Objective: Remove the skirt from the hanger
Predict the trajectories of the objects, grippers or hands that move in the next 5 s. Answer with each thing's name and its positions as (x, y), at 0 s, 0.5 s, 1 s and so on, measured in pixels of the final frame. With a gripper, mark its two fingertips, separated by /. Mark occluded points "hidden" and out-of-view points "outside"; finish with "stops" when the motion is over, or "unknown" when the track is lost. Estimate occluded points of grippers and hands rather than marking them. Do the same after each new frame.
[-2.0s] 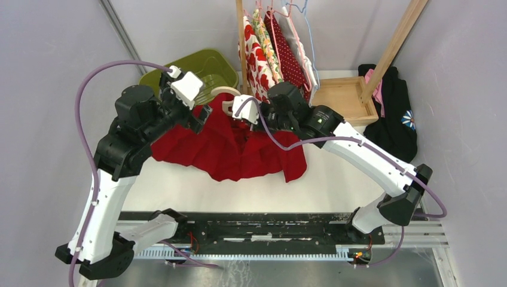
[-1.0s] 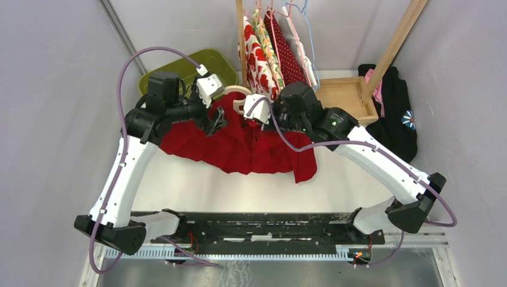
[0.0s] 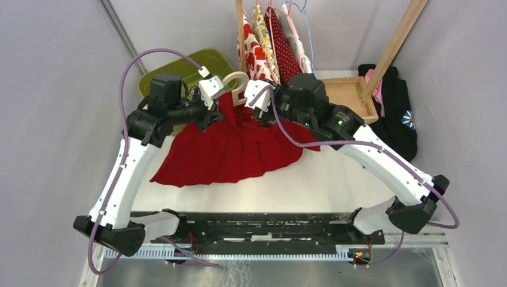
red skirt: (234, 144) (232, 141) (234, 152) (233, 154) (230, 154) (233, 151) (251, 152) (262, 145) (262, 144) (265, 142) (270, 141)
wooden hanger: (242, 105) (242, 108) (241, 123) (240, 125) (238, 125) (241, 124) (253, 125) (263, 121) (263, 119) (267, 118) (272, 118)
robot's left gripper: (223, 114)/(224, 115) (223, 116)/(224, 117) (222, 129)/(223, 131) (222, 129)/(222, 131) (221, 131)/(221, 133) (201, 92)/(215, 113) (191, 93)/(208, 111) (210, 103)/(225, 121) (233, 107)/(244, 123) (220, 109)/(238, 121) (192, 107)/(214, 120)
robot's right gripper: (254, 108)/(259, 93) (248, 121)/(249, 105) (246, 122)/(247, 107) (239, 129)/(239, 117) (238, 126)/(238, 126) (238, 128)/(238, 128) (253, 124)/(253, 124) (262, 116)/(262, 116) (260, 115)/(260, 115) (261, 112)/(261, 112) (268, 111)/(268, 111)

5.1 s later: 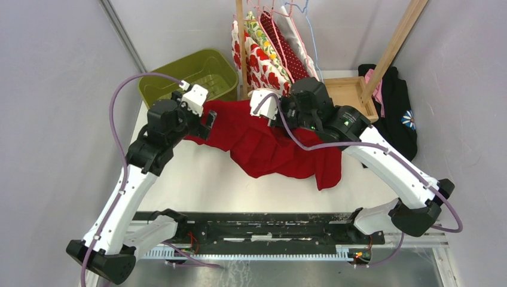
red skirt: (271, 140) (272, 139) (256, 133) (258, 130) (263, 129) (262, 128) (253, 125) (245, 117) (250, 112) (255, 114) (256, 117)
wooden hanger: (274, 117) (277, 117) (277, 119) (283, 121) (291, 123) (287, 125) (266, 116) (261, 103) (274, 94) (284, 102) (291, 117)
white garment with red flowers: (259, 63) (259, 63) (258, 62) (258, 61) (257, 59) (257, 59) (255, 58) (253, 56) (253, 55) (255, 56) (257, 58)
robot's left gripper: (191, 108)/(213, 120) (209, 115)/(209, 115) (184, 93)/(184, 93) (173, 95)/(173, 95) (183, 93)/(183, 93) (186, 74)/(186, 74) (211, 67)/(211, 67) (208, 62)/(208, 62) (201, 57)/(201, 57) (203, 58)/(203, 58) (207, 42)/(207, 42)
robot's right gripper: (270, 110)/(270, 110) (274, 109)/(274, 109) (274, 114)/(274, 114) (284, 119)/(284, 119) (299, 119)/(299, 119) (288, 124)/(288, 124) (265, 113)/(265, 113) (245, 101)/(245, 101) (273, 95)/(273, 95) (286, 110)/(286, 110) (287, 125)/(287, 125)

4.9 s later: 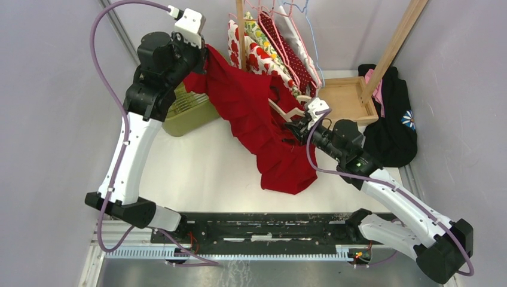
red skirt: (256, 117) (261, 122) (265, 124) (271, 126) (267, 124) (249, 116) (233, 108) (226, 99) (232, 100) (240, 105) (245, 110)
wooden hanger: (290, 117) (295, 118) (297, 115) (300, 114) (296, 114) (272, 101) (247, 86) (240, 79) (246, 84) (264, 94) (275, 99)
white garment with red flowers: (257, 58) (256, 57) (255, 56) (255, 56) (255, 57) (253, 55) (248, 51) (249, 52) (250, 53) stops
robot's left gripper: (207, 47)/(207, 47) (199, 64)/(199, 64) (204, 61)/(204, 61) (203, 68)/(203, 68) (204, 69)/(204, 69) (190, 54)/(190, 54) (188, 44)/(188, 44) (210, 44)/(210, 44) (206, 35)/(206, 35) (180, 21)/(180, 21) (175, 63)/(175, 63)
robot's right gripper: (286, 122)/(286, 122) (296, 127)/(296, 127) (297, 126)/(297, 126) (303, 120)/(303, 120) (305, 123)/(305, 123) (272, 109)/(272, 109) (246, 88)/(246, 88) (236, 88)/(236, 88) (236, 79)/(236, 79) (270, 100)/(270, 100) (279, 105)/(279, 105)

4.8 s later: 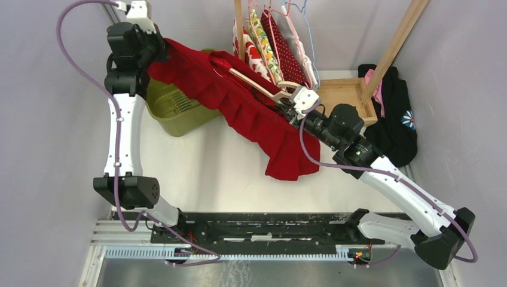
red skirt: (242, 105) (250, 116) (257, 125) (257, 124) (258, 125) (259, 126) (255, 127) (259, 125) (260, 126) (263, 126) (265, 127)
wooden hanger: (276, 97) (274, 101) (273, 107) (272, 105) (272, 105) (272, 105) (272, 105) (274, 103) (271, 103) stops
robot's left gripper: (165, 42)/(165, 42) (179, 65)/(179, 65) (180, 40)/(189, 43) (226, 71)/(233, 73) (226, 80)/(234, 81) (234, 81)/(234, 81) (210, 72)/(210, 72) (181, 77)/(181, 77) (209, 72)/(228, 80) (215, 92)/(234, 98) (227, 93)/(236, 95)

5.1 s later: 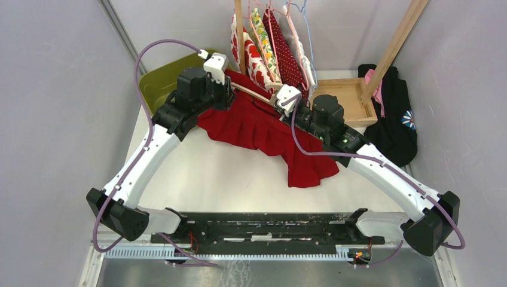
red skirt: (265, 128) (261, 125) (248, 119) (256, 124) (254, 116) (252, 119) (256, 124) (257, 124) (255, 122) (245, 135) (215, 115)
wooden hanger: (270, 101) (269, 100) (269, 100) (272, 99) (257, 85) (262, 96) (267, 104) (264, 89) (258, 67) (272, 33) (297, 28)
white garment with red flowers: (251, 57) (251, 57) (251, 57) (251, 57) (248, 54) (251, 58) (253, 60) (252, 58) (249, 56) (256, 68) (257, 70)
yellow-green floral garment: (265, 48) (265, 48) (265, 48) (265, 48) (264, 46) (266, 50) (267, 52) (266, 51) (265, 49) (271, 61) (273, 66)
dark red polka-dot garment: (285, 52) (285, 52) (285, 52) (285, 52) (284, 51) (285, 52) (285, 52) (284, 51) (282, 50) (286, 60) (292, 64)
robot's left gripper: (229, 93)/(235, 95) (228, 90)/(228, 90) (197, 67)/(197, 67) (210, 75)/(210, 75) (198, 79)/(198, 79) (192, 73)/(192, 73) (195, 81)/(195, 81) (195, 90)/(195, 90) (193, 86)/(193, 86) (207, 88)/(207, 88) (172, 15)/(172, 15)
robot's right gripper: (274, 107)/(274, 107) (274, 106)/(274, 106) (269, 105)/(269, 105) (274, 106)/(274, 106) (263, 89)/(263, 89) (270, 103)/(270, 103) (279, 109)/(279, 109) (284, 101)/(284, 101) (273, 79)/(273, 79) (282, 38)/(282, 38) (317, 31)/(317, 31)

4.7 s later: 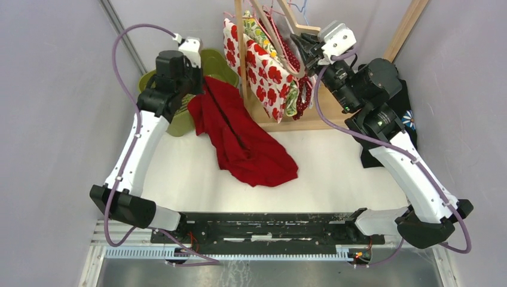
red skirt: (238, 135) (204, 105) (176, 81) (133, 59) (126, 55) (162, 43) (180, 58) (184, 81) (188, 84) stops
wooden hanger: (279, 25) (307, 29) (330, 32) (333, 30) (336, 29) (337, 29) (337, 29) (339, 31) (342, 32) (345, 37) (347, 46)
dark red polka-dot garment: (288, 62) (294, 64) (298, 67) (299, 63) (299, 58) (299, 57) (299, 57) (298, 57) (299, 57) (296, 58) (289, 61)
white garment: (299, 54) (300, 48) (301, 43) (302, 39) (303, 36) (303, 36) (303, 36) (303, 36) (304, 36) (303, 41) (301, 52)
robot's left gripper: (202, 79)/(202, 79) outside outside outside outside outside outside (184, 51)/(184, 51) (194, 88)/(198, 88) (190, 86)/(211, 89) (186, 82)/(208, 86)
robot's right gripper: (294, 31)/(294, 31) (324, 34)/(324, 34) (339, 33)/(339, 33) (342, 34)/(342, 34) (346, 35)/(346, 35) (347, 37)/(347, 37) (347, 38)/(347, 38) (346, 40)/(346, 40) (354, 41)/(354, 41) (363, 53)/(363, 53) (391, 74)/(391, 74)

